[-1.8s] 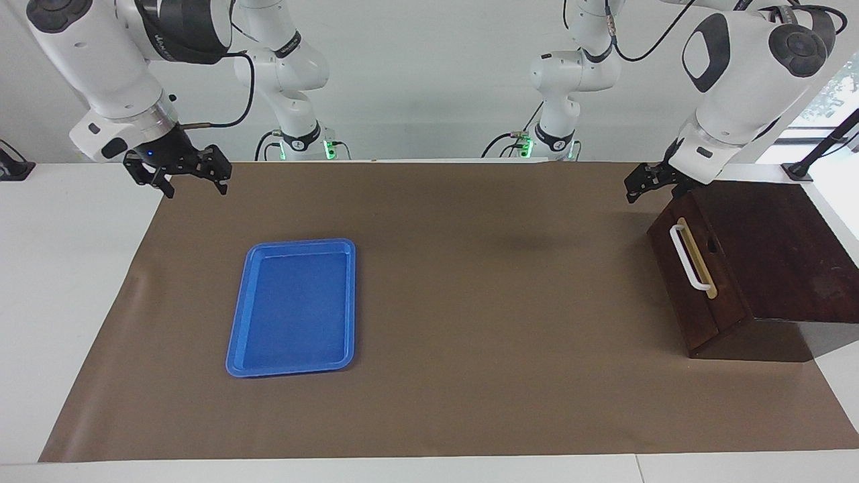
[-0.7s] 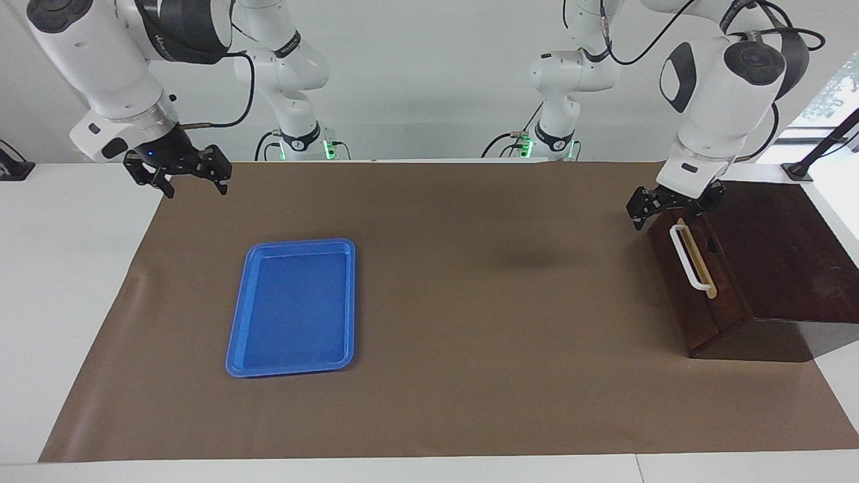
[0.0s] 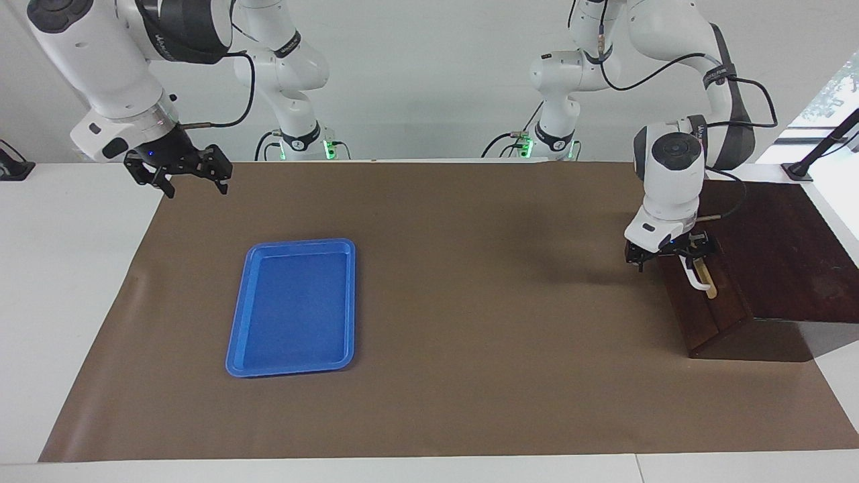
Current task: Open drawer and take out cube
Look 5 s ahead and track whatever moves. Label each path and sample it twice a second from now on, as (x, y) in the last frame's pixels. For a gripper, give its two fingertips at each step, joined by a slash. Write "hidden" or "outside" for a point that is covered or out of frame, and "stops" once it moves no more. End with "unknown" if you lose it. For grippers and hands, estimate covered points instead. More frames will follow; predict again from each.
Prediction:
wooden drawer with white handle: (744, 263) (744, 263) (744, 263) (744, 263) (711, 262) (683, 260) stops
robot's left gripper: (643, 270)/(687, 266) (648, 270)/(692, 266) (653, 271)/(697, 267) (644, 273)/(688, 270) (601, 276)/(644, 273) (582, 274)/(624, 272) (580, 269)/(622, 265) (657, 252)/(698, 233) (681, 261)/(701, 233) (688, 267)/(697, 236) (682, 270)/(691, 239)

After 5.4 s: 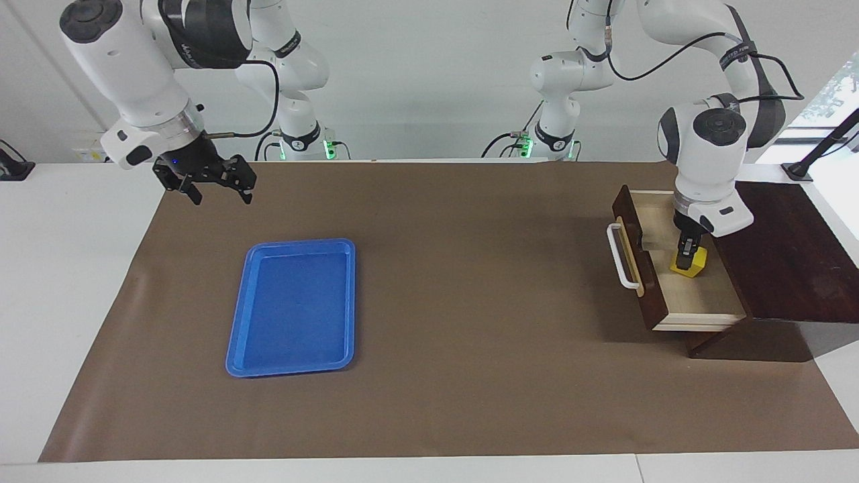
yellow cube: (689, 260) (690, 257) (693, 254) (669, 235) (604, 227) (520, 223) (481, 232) (465, 233) stops
robot's left gripper: (684, 268)/(689, 248) (670, 269)/(675, 251) (695, 256)/(698, 236) (669, 243)/(668, 223) (558, 229)/(553, 209) (495, 233)/(490, 214) (474, 247)/(469, 228) (464, 241)/(461, 223) stops
robot's right gripper: (201, 201)/(247, 200) (275, 208)/(309, 219) (356, 218)/(380, 239) (398, 211)/(415, 237) (408, 216)/(421, 244) (431, 219)/(441, 249) (442, 220)/(452, 250) (447, 224)/(456, 256) (449, 222)/(459, 254) stops

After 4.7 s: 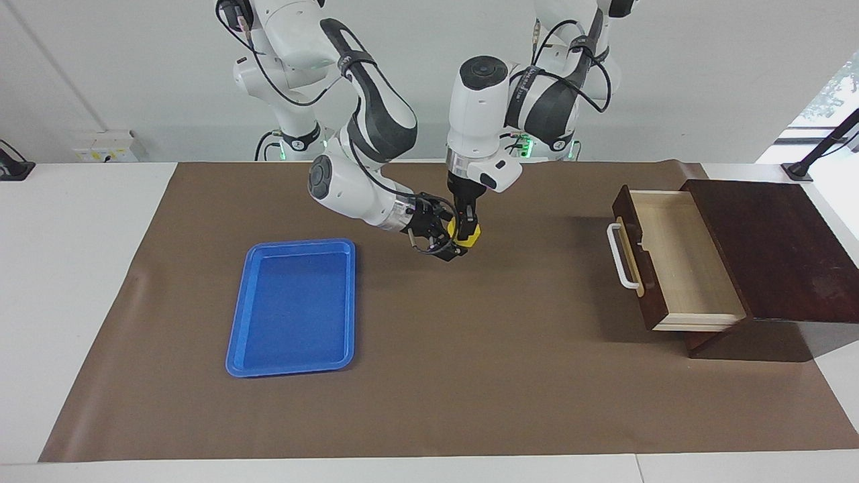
yellow cube: (463, 232) (464, 231) (464, 231) (464, 230) (461, 230) (439, 239) (364, 263) (332, 286) (322, 296) (309, 288) (304, 287)
wooden drawer with white handle: (680, 260) (680, 260) (680, 260) (680, 260) (680, 260) (680, 260) (689, 261) (735, 263) (744, 263) stops
robot's left gripper: (462, 239)/(459, 221) (463, 240)/(460, 222) (463, 240)/(459, 222) (465, 241)/(459, 218) (520, 260)/(508, 227) (606, 285)/(593, 252) (655, 289)/(641, 256) (693, 287)/(678, 255) (674, 281)/(666, 248) (647, 231)/(657, 202) (620, 202)/(656, 188)
robot's right gripper: (452, 220)/(463, 251) (454, 223)/(463, 250) (457, 229)/(463, 248) (457, 229)/(463, 248) (455, 229)/(461, 248) (409, 243)/(413, 265) (338, 272)/(337, 295) (330, 285)/(330, 307) (318, 294)/(320, 315) (307, 281)/(311, 301) (304, 284)/(307, 304)

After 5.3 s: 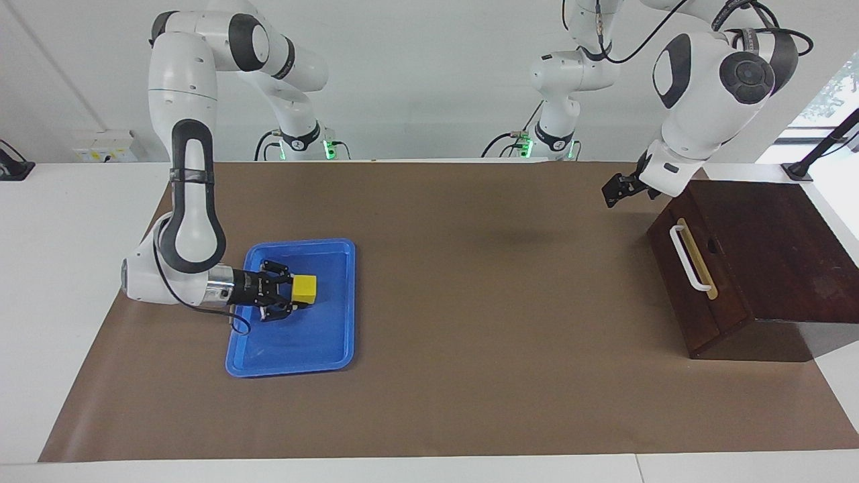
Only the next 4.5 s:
robot's left gripper: (611, 204)/(650, 196) (606, 195)/(646, 190) (609, 191)/(649, 186) (605, 186)/(646, 183) (610, 181)/(652, 178) stops
robot's right gripper: (304, 285)/(306, 305) (299, 279)/(302, 310) (297, 278)/(299, 310) (279, 267)/(282, 299) (257, 240)/(267, 269) (215, 214)/(246, 226) (192, 194)/(241, 192) (180, 197)/(230, 193) (185, 194)/(233, 189) (189, 194)/(237, 189)

